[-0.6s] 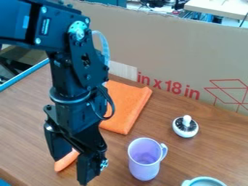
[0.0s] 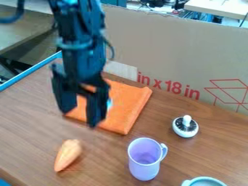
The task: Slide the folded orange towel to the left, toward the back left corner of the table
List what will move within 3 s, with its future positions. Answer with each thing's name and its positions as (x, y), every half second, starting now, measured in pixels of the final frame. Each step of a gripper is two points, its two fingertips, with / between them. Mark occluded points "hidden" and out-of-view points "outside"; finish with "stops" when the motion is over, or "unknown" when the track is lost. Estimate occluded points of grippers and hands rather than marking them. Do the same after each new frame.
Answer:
folded orange towel: (109, 104) (109, 104) (109, 104) (101, 104) (86, 101) (65, 95) (63, 96)
black robot gripper: (68, 112)/(93, 125) (85, 97)/(108, 107) (97, 102)/(117, 111) (90, 103)/(109, 112) (76, 101)/(94, 109) (54, 94)/(71, 102) (49, 91)/(67, 99)

